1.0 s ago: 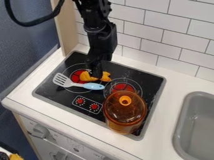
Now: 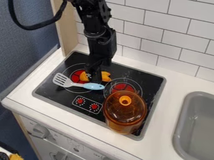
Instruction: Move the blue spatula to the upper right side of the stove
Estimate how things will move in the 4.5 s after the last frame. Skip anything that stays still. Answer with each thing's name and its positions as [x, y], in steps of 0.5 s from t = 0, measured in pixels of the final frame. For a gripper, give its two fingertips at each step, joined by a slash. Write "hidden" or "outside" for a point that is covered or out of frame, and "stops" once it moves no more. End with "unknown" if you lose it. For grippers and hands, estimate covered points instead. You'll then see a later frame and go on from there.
spatula with blue handle: [78, 84] [78, 84] [78, 84] [78, 83] [77, 85] [82, 75] [102, 62] [133, 63] [139, 71] [140, 72]
black robot gripper: [94, 82]/[104, 68] [88, 89]/[99, 75] [87, 95]/[97, 80] [90, 93]/[97, 84] [91, 94]/[95, 88] [97, 84]/[100, 78] [118, 70]/[121, 64] [148, 71]/[151, 65] [154, 80]/[157, 73] [154, 83]/[159, 75]

